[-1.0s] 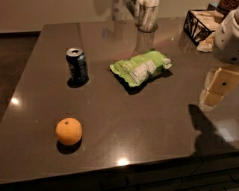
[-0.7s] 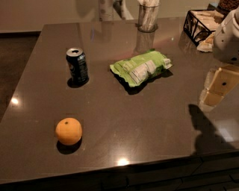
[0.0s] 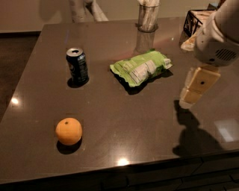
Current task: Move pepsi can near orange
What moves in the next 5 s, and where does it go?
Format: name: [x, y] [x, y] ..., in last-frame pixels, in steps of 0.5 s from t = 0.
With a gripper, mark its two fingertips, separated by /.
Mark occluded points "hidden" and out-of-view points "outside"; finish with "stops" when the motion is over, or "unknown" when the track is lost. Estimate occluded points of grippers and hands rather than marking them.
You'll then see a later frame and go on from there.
blue pepsi can: [77, 66] [77, 66] [77, 66] [77, 66] [77, 66] [77, 66] [75, 66] [76, 68] [84, 69] [90, 80] [96, 92]
robot gripper: [184, 106]/[183, 47] [161, 100]/[167, 48] [135, 92]/[146, 46] [110, 86]/[125, 45] [89, 84]/[106, 46] [68, 82]/[87, 46] [59, 76]/[78, 48] [65, 69]/[74, 53] [74, 70]/[80, 53] [82, 83]/[83, 64] [91, 95]/[87, 75]

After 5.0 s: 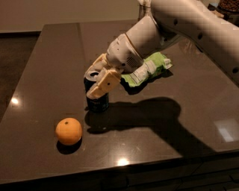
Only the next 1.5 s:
blue pepsi can: [96, 92] [99, 98] [101, 105] [101, 107]
robot gripper: [91, 95]/[87, 75] [94, 104]/[88, 81] [97, 112]/[89, 89] [97, 115]/[89, 89]

